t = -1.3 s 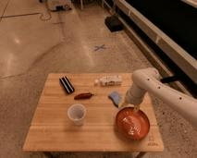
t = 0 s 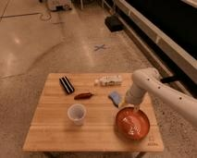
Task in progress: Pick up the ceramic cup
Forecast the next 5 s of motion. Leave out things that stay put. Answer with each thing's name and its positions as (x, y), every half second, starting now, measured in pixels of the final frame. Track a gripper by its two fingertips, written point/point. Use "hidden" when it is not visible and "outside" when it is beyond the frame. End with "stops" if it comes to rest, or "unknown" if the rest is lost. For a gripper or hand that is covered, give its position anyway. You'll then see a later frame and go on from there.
robot gripper: (119, 109)/(136, 112) (116, 110)/(132, 113) (105, 111)/(122, 113) (92, 111)/(110, 112) (81, 114)/(99, 113) (78, 116)/(97, 114) (83, 115)/(90, 114) (86, 112)/(89, 112) (90, 109)/(93, 109) (88, 111)/(91, 111) (84, 113)/(94, 112)

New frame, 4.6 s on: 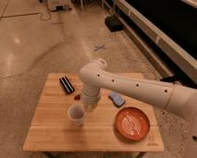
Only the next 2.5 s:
robot gripper: (87, 111)/(90, 111) (83, 113)/(95, 112) (78, 115)/(99, 113) (77, 116)/(100, 114) (81, 116)/(95, 115) (86, 117)/(90, 116)

